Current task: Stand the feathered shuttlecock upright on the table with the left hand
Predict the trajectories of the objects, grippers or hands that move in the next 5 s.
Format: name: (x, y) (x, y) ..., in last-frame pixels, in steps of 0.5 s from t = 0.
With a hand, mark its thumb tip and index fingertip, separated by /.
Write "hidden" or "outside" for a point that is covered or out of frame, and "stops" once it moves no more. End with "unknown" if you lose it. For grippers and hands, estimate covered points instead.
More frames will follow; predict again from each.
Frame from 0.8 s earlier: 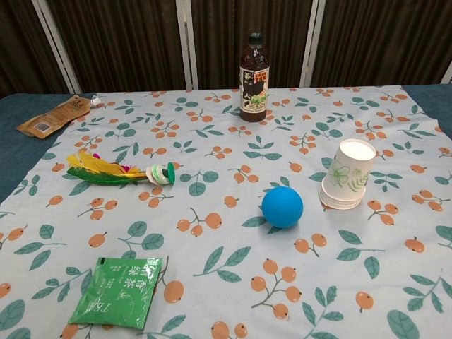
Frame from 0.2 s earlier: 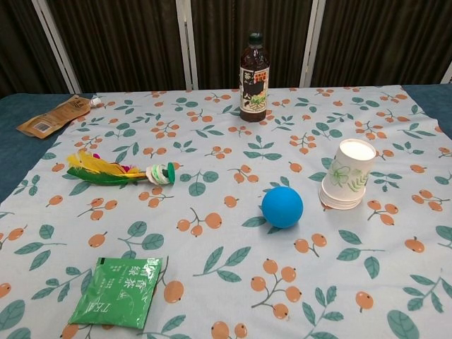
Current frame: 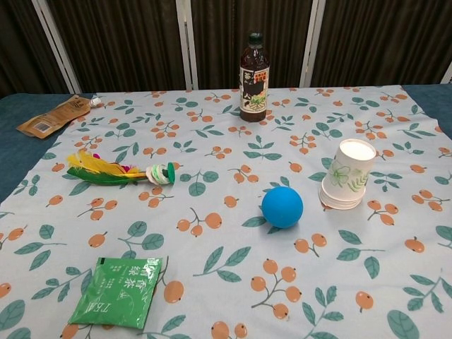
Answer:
colorful feathered shuttlecock: (117, 172) (117, 172) (117, 172) (117, 172) (117, 172) (117, 172) (118, 172) (124, 166) (124, 144) (119, 131) (116, 126)
left robot hand: outside outside outside (59, 157)/(65, 144) (72, 167)/(76, 154) (73, 166)/(76, 155) (74, 168)/(76, 157) (80, 157)/(82, 147) (87, 116)/(92, 106) (91, 94)/(97, 85) (93, 86)/(101, 78)

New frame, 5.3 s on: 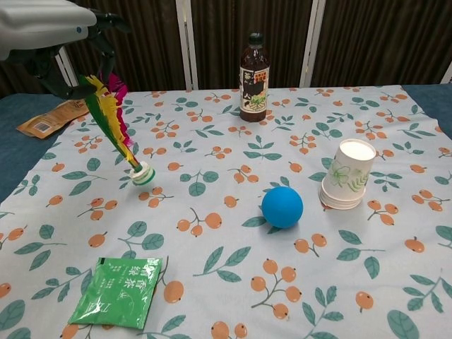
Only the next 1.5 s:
colorful feathered shuttlecock: (117, 126) (124, 148) (142, 160) (166, 166)
left robot hand: (95, 88)/(103, 81) (103, 109)/(112, 102) (113, 114)/(129, 100) (115, 88)/(151, 50)

